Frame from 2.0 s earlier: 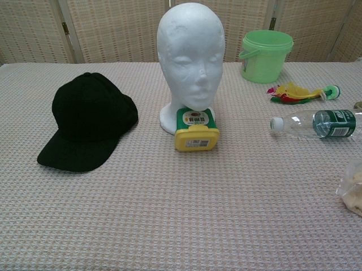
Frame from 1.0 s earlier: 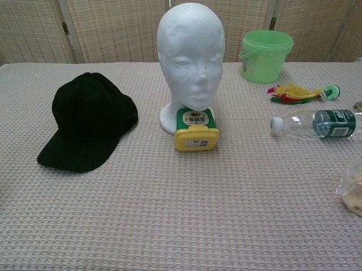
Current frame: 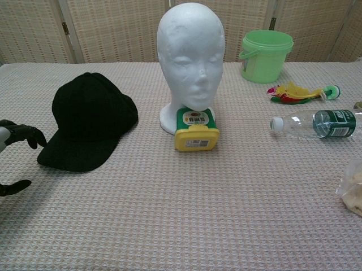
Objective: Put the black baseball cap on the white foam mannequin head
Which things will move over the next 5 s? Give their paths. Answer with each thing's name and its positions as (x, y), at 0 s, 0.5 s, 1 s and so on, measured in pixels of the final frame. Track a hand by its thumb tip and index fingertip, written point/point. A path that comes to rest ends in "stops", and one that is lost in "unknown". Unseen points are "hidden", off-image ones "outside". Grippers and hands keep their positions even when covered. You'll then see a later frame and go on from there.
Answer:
black baseball cap: (89, 121) (89, 121) (89, 121) (89, 121) (89, 122) (89, 121) (90, 119) (86, 109) (75, 97) (60, 92) (53, 76)
five-fingered robot hand: (30, 182)/(45, 145) (53, 183)/(61, 141) (59, 181)/(67, 140) (62, 174)/(71, 139) (64, 165)/(73, 140) (67, 160)/(73, 140) (67, 157)/(73, 139) (59, 144)/(63, 129) (44, 128)/(46, 115) (28, 122)/(32, 105) (17, 102)/(20, 85)

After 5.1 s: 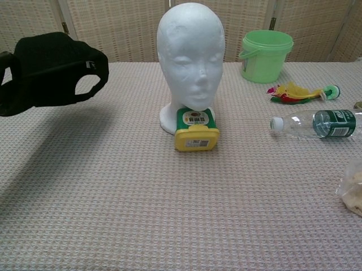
black baseball cap: (51, 72) (36, 30) (41, 5) (66, 0) (95, 0) (122, 0) (148, 0) (174, 0) (192, 1) (196, 8) (192, 21)
five-fingered robot hand: (15, 98)/(18, 81) (0, 58)/(0, 41) outside outside outside outside outside outside outside (183, 13)/(191, 3) (181, 33)/(191, 18)

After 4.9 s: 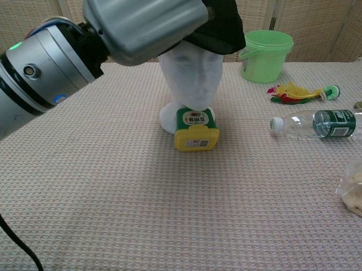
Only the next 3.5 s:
black baseball cap: (193, 18) (190, 30) (189, 38) stops
five-fingered robot hand: (182, 29)/(191, 14) (179, 48)/(189, 26) (166, 62)/(184, 11) (117, 68)/(133, 14) (66, 65)/(74, 23) (28, 71)/(30, 34) outside outside

